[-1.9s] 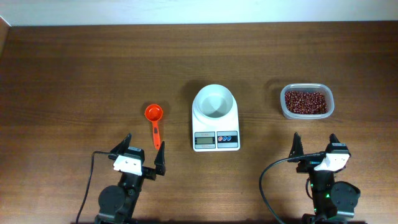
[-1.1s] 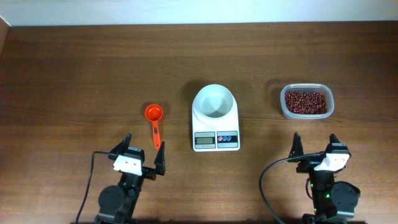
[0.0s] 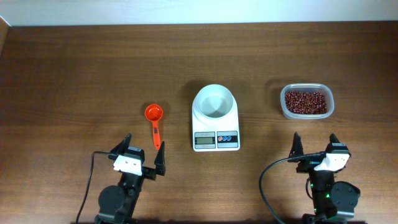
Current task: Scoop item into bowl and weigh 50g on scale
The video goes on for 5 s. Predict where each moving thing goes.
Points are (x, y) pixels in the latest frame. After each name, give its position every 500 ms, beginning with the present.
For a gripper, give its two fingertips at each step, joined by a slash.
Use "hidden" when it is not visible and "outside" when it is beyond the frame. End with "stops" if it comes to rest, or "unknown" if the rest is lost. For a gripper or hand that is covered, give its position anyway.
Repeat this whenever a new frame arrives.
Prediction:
robot's left gripper: (131, 135)/(162, 142) (130, 137)/(162, 143) (137, 122)/(168, 126) (144, 126)/(170, 125) (149, 130)/(167, 129) (152, 125)/(162, 124) (151, 126)/(163, 125) (153, 125)/(161, 125) (153, 126)/(161, 125) (151, 127)/(164, 126) (151, 130)/(159, 129)

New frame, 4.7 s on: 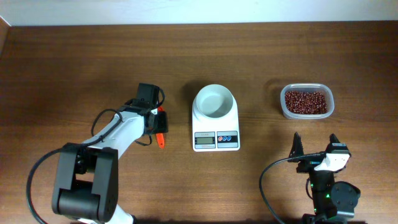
orange measuring scoop: (157, 123) (155, 123) (154, 122) (155, 119) (170, 110) (185, 101) (188, 107) (195, 110) (194, 110) (195, 110) (222, 102)
robot's left gripper: (148, 127)/(163, 125) (150, 128)/(160, 127) (152, 126)/(159, 125) (154, 123)/(159, 122) (178, 112)/(181, 111) (188, 108)/(189, 104) (188, 109)/(189, 105) (196, 116)/(197, 112) (196, 116)/(197, 111) (196, 115)/(198, 111) (195, 113)/(205, 91)
robot's right gripper: (297, 134)/(331, 135) (297, 134)/(331, 135) (297, 134)/(331, 135) (297, 134)/(331, 135) (289, 134)/(323, 130) (282, 96)/(309, 97) (207, 119)/(226, 112) (187, 118)/(200, 116) (195, 113)/(197, 113) (195, 114)/(198, 114) (203, 113)/(204, 113)

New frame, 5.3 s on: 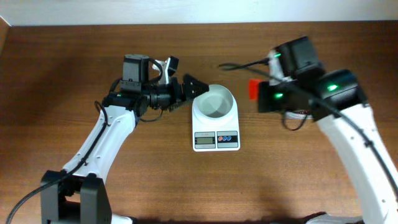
orange measuring scoop: (261, 90) (309, 93) (310, 93) (309, 95) (309, 94) (307, 98) (311, 101) stops
robot's left gripper: (193, 97)/(208, 88) (152, 86)/(180, 85) (146, 88)/(175, 87) stops
robot's right gripper: (260, 98)/(260, 98) (309, 97)/(310, 97) (311, 96)/(311, 96) (308, 98)/(312, 98) (305, 88)/(325, 89) (294, 91)/(320, 95) (299, 101)/(313, 102) (305, 99)/(311, 99) (304, 97)/(320, 96) (307, 97)/(312, 97) (306, 97)/(312, 97)

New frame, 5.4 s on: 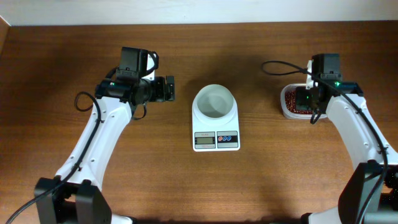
orange measuring scoop: (310, 101) (312, 101) (312, 101) (310, 101) (319, 95) (318, 98) (316, 100) (312, 100) (315, 101) (319, 101) (321, 102)
robot's left gripper: (144, 89)/(173, 88) (144, 89)/(173, 88) (144, 89)/(173, 88) (144, 89)/(173, 88) (142, 82)/(172, 83) (164, 87)/(193, 93) (165, 87)/(194, 93) (175, 91)/(204, 95) stops
robot's right gripper: (306, 100)/(312, 100) (304, 99)/(314, 99) (306, 98)/(317, 99) (311, 96)/(311, 96) (318, 90)/(318, 90) (325, 94)/(325, 94) (315, 97)/(315, 97) (308, 96)/(308, 96) (316, 100)/(316, 100) (323, 100)/(323, 101) (330, 101)/(330, 101)

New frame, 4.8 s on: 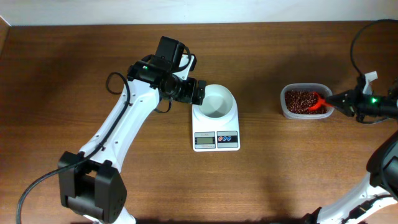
robot's left gripper: (176, 91)/(204, 95) (186, 95)/(194, 96) (219, 131)/(219, 131) (218, 133)/(218, 133) (219, 133)/(219, 133) (221, 143)/(221, 143) (222, 140)/(222, 140) (220, 137)/(220, 137) (223, 141)/(223, 141) (223, 142)/(223, 142) (220, 133)/(220, 133)
robot's right gripper: (329, 100)/(329, 100) (329, 101)/(329, 101) (329, 100)/(330, 102) (323, 90)/(332, 106) stops

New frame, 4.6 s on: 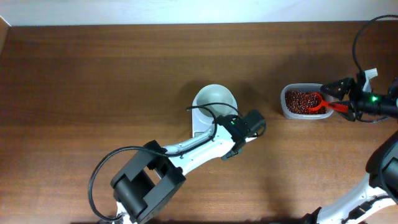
robot's left gripper: (222, 140)/(222, 140) (221, 134)/(221, 134) (223, 141)/(223, 141) (221, 136)/(221, 136) (227, 132)/(227, 132) (127, 88)/(127, 88) (160, 103)/(161, 103) (184, 117)/(184, 117) (173, 109)/(197, 124) stops

